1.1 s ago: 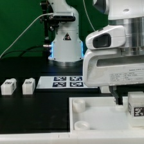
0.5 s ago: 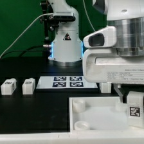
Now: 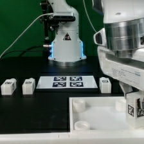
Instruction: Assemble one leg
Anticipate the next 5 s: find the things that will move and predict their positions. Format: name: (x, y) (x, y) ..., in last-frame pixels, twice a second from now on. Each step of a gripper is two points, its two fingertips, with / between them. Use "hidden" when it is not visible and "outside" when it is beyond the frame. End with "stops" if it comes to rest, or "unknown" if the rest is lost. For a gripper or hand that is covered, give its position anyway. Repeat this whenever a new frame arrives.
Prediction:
gripper: (133, 101)/(142, 106) (138, 101)/(140, 107) (133, 99)/outside (126, 102)/outside (126, 103)/outside (133, 103)/outside (135, 103)/outside (143, 103)/outside (135, 98)/outside (129, 102)/outside (123, 105)/outside

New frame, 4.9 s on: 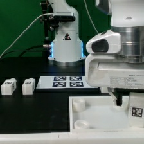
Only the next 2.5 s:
gripper: (123, 105)/outside (130, 105)/outside (132, 103)/(143, 109) (136, 103)/(139, 111) (136, 101)/(139, 114) (140, 85)/outside

